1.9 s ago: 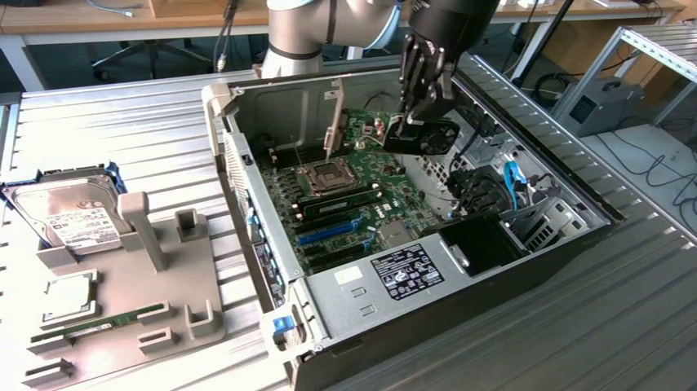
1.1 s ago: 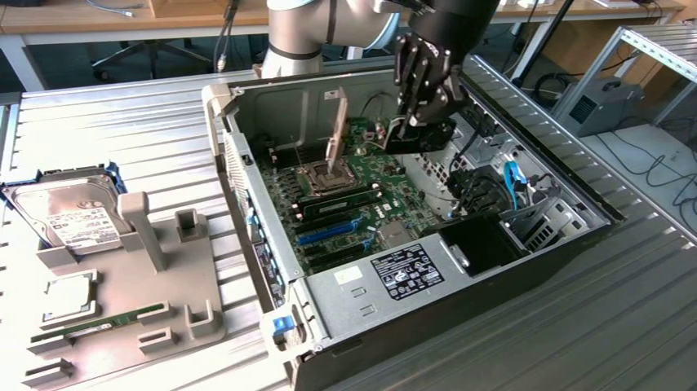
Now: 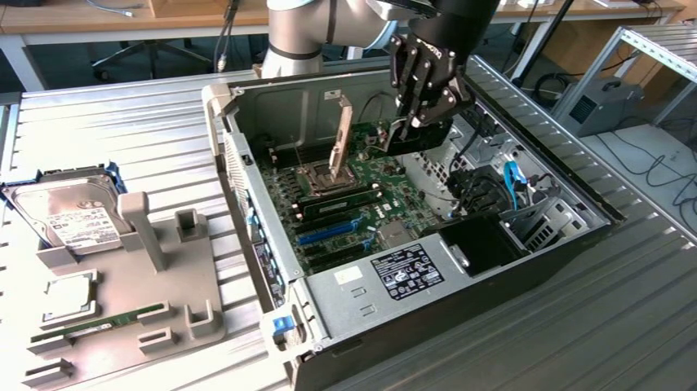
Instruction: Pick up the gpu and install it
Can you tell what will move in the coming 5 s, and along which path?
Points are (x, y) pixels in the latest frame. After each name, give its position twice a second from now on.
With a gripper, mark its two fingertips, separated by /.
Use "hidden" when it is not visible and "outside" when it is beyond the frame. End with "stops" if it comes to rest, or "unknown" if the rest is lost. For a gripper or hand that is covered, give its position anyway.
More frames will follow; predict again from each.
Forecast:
graphics card: (393, 136) (393, 136) (392, 137) (389, 138) (387, 139) (385, 140) (383, 142) (382, 143) (382, 145) stops
gripper: (401, 126)/(408, 135) (401, 126)/(408, 135) (399, 127)/(406, 136) (397, 128)/(403, 137) (394, 131)/(400, 140) (392, 130)/(398, 139) (391, 131)/(397, 140) (390, 134)/(395, 143) (389, 136)/(395, 145) stops

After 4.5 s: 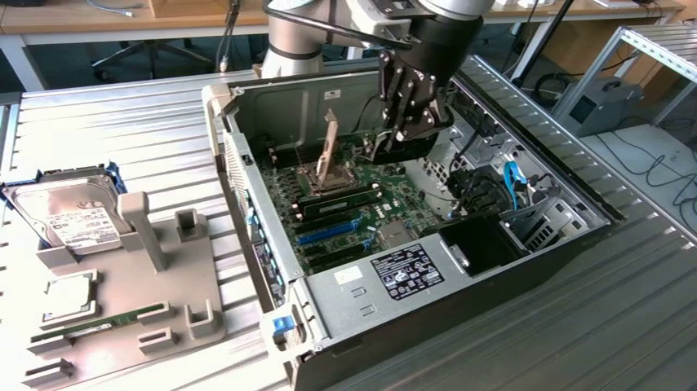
graphics card: (381, 147) (379, 149) (377, 151) (375, 153) (373, 155) (370, 161) (366, 168) (362, 175) (358, 181) (356, 186) (353, 192)
gripper: (388, 138)/(394, 147) (386, 140)/(391, 149) (384, 142)/(389, 151) (382, 144)/(388, 153) (380, 146)/(386, 155) (377, 150)/(382, 159) (373, 157)/(378, 166) (368, 163)/(373, 172) (368, 172)/(373, 181) (367, 176)/(372, 185) (365, 180)/(370, 190)

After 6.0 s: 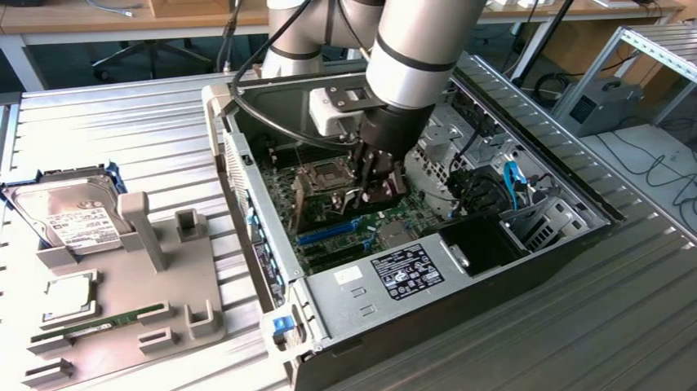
graphics card: (348, 202) (341, 205) (334, 207) (328, 210) (328, 214) (327, 217) stops
gripper: (359, 193)/(363, 203) (350, 198)/(355, 208) (343, 199)/(347, 208) (336, 202)/(341, 212) (335, 207)/(340, 216) (335, 211)/(339, 220) stops

